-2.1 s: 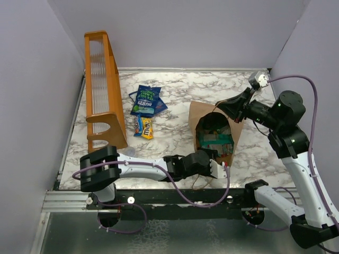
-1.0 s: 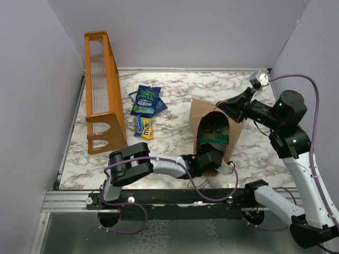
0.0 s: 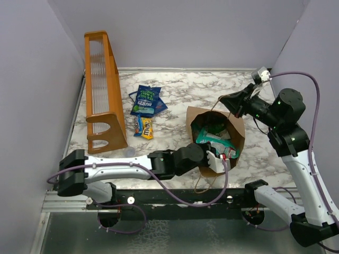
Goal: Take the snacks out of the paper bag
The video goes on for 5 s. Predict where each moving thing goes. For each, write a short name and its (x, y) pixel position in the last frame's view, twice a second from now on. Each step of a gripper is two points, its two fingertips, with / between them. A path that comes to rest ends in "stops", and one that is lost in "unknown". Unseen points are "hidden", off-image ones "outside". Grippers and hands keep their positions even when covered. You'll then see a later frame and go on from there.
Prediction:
brown paper bag: (215, 138) (223, 137) (234, 147) (227, 135) (220, 114) (215, 130) (217, 133) (220, 136) (224, 139) (224, 140) (222, 142)
teal snack pouch: (217, 145) (210, 136) (190, 93) hidden (150, 98) hidden (159, 112) stops
green snack packet: (217, 130) (221, 134) (231, 148) (226, 145) (223, 113) (216, 132) (218, 134) (221, 135) (224, 135) (224, 135) (224, 139)
teal snack pouch: hidden hidden hidden (218, 141) (216, 111) (209, 128) (210, 130) (211, 132) (213, 133) (213, 134) hidden
small blue M&M's packet: hidden (212, 123) hidden (227, 134) (229, 108) hidden hidden hidden hidden hidden hidden
robot's left gripper: (211, 144)/(211, 145) (198, 141)/(198, 141) (163, 89)/(164, 89) (158, 91)/(158, 91) (147, 103)/(150, 104) (150, 107)/(163, 112) (160, 109)/(174, 114) (202, 148)/(206, 151) (219, 150)/(219, 150) (225, 148)/(226, 148) (215, 141)/(216, 141)
robot's right gripper: (220, 97)/(220, 97) (231, 89)/(231, 89) (241, 93)/(241, 93) (246, 79)/(246, 79) (237, 66)/(237, 66) (211, 100)/(211, 100) (215, 106)/(215, 106) (220, 104)/(220, 104) (223, 103)/(223, 103) stops

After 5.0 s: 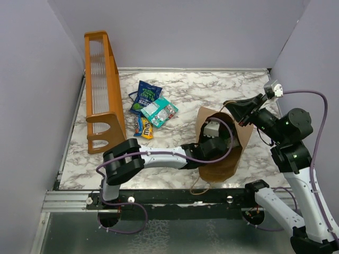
brown paper bag: (222, 142) (221, 141) (219, 140) (218, 139) (219, 143) (221, 148) (214, 147) (212, 148) (217, 145) (215, 144) (219, 146)
green snack packet: (224, 139) (224, 139) (224, 139) (225, 140) (223, 144) (221, 149) (217, 148) (216, 146) (218, 143) (217, 144) (221, 143)
teal snack pouch: hidden hidden hidden hidden hidden (212, 157) (208, 157) (211, 152) (214, 150) (211, 151) (212, 149)
robot's left gripper: (214, 141)/(216, 141) (208, 141)/(219, 145) (209, 137)/(223, 146) (213, 136)/(221, 141) (215, 137)/(218, 139) (213, 141)/(216, 144) (210, 142)/(212, 144) (205, 141)/(208, 144) (208, 139)/(211, 141) (206, 142)/(208, 144) (214, 138)/(217, 140)
robot's right gripper: (224, 102)/(224, 102) (219, 107)/(219, 107) (218, 107)/(218, 107) (218, 107)/(218, 107) (220, 106)/(220, 106) (227, 98)/(227, 98) (226, 95)/(226, 95) (226, 97)/(226, 97) (231, 97)/(231, 97) (223, 97)/(223, 97) (220, 97)/(220, 97)

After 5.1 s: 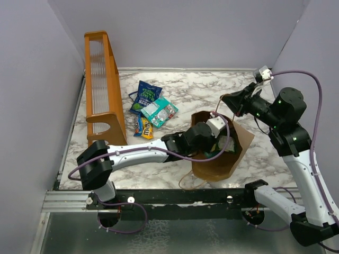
brown paper bag: (220, 147) (222, 139) (226, 140) (226, 142) (228, 146) (228, 149) (228, 151) (228, 151) (228, 150) (225, 150) (220, 149)
green snack packet: (222, 143) (221, 137) (188, 95) (164, 92) (161, 118) (159, 129) (158, 133) stops
small blue M&M's packet: hidden hidden (225, 131) (226, 132) (227, 133) (227, 134) (228, 134) (228, 134) (228, 134) (229, 136) (230, 141)
robot's left gripper: (215, 138)/(217, 140) (209, 133)/(211, 136) (174, 100)/(177, 102) (153, 98)/(156, 99) (152, 123)/(155, 123) (149, 121)/(163, 122) (171, 126)/(182, 130) (213, 160)/(225, 172) (222, 151)/(230, 157) (214, 144)/(221, 149) (208, 143)/(217, 148)
robot's right gripper: (221, 96)/(221, 96) (233, 93)/(233, 93) (241, 92)/(241, 92) (241, 96)/(241, 96) (240, 97)/(240, 97) (231, 106)/(231, 106) (229, 104)/(229, 104) (229, 103)/(229, 103) (229, 102)/(229, 102) (226, 98)/(226, 98) (218, 104)/(218, 104)

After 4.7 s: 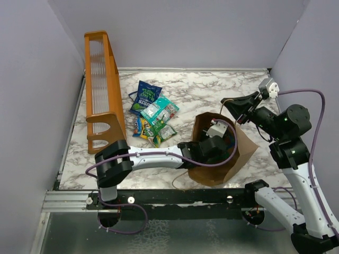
brown paper bag: (221, 150) (219, 149) (216, 148) (216, 135) (215, 131) (214, 129) (215, 130) (216, 130) (216, 130) (214, 132) (217, 130)
teal snack pouch: (216, 146) (215, 146) (215, 146) hidden hidden hidden hidden hidden hidden (215, 137) (216, 140)
robot's left gripper: (209, 140)/(216, 144) (210, 144)/(219, 150) (212, 142)/(220, 148) (215, 120)/(224, 125) (211, 127)/(222, 134) (208, 122)/(220, 128) (202, 119)/(214, 125) (203, 121)/(214, 126) (210, 124)/(212, 125) (208, 130)/(210, 131) (210, 134)/(212, 135)
robot's right gripper: (222, 99)/(222, 99) (218, 105)/(218, 105) (214, 109)/(214, 109) (205, 114)/(205, 114) (216, 109)/(216, 109) (219, 108)/(219, 108) (220, 109)/(220, 109) (220, 109)/(220, 109) (221, 107)/(221, 107) (222, 106)/(222, 106) (224, 100)/(224, 100)

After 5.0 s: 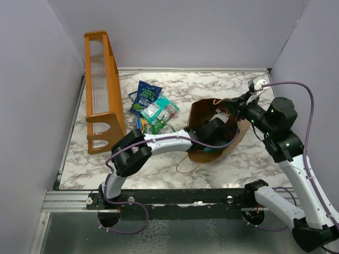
brown paper bag: (217, 130) (214, 129) (214, 129) (215, 133) (218, 136) (219, 138) (220, 132) (223, 116) (221, 111) (214, 120) (208, 129)
teal snack pouch: (216, 140) (215, 134) (208, 128) (182, 110) (164, 105) (158, 108) (158, 112) stops
small blue M&M's packet: hidden hidden (226, 134) (226, 135) (226, 136) (227, 136) (227, 134) (228, 127) (229, 122) hidden hidden
robot's left gripper: (210, 134)/(212, 135) (209, 130)/(210, 131) (206, 123)/(208, 124) (174, 104)/(177, 106) (152, 87)/(155, 87) (152, 109)/(154, 109) (149, 110)/(159, 112) (154, 100)/(169, 101) (153, 103)/(169, 107) (172, 125)/(182, 131) (198, 154)/(205, 161)
robot's right gripper: (224, 100)/(224, 100) (227, 98)/(227, 98) (229, 99)/(229, 99) (233, 99)/(233, 99) (235, 101)/(235, 101) (236, 102)/(236, 102) (236, 98)/(236, 98) (239, 71)/(239, 71) (225, 83)/(225, 83) (208, 107)/(208, 107) (209, 107)/(209, 107)

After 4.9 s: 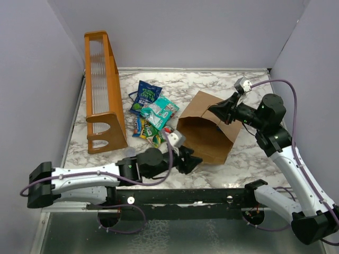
brown paper bag: (208, 129) (210, 131) (211, 132) (211, 133) (211, 133) (213, 132) (214, 132) (213, 133) (209, 134) (210, 136) (212, 137)
robot's left gripper: (194, 151)/(202, 159) (210, 145)/(215, 149) (212, 147)/(214, 148) (211, 138)/(217, 141) (210, 134)/(220, 140) (214, 129)/(225, 135) (216, 126)/(226, 131) (216, 128)/(216, 128) (217, 125)/(220, 126) (213, 125)/(226, 131) (214, 126)/(219, 128)

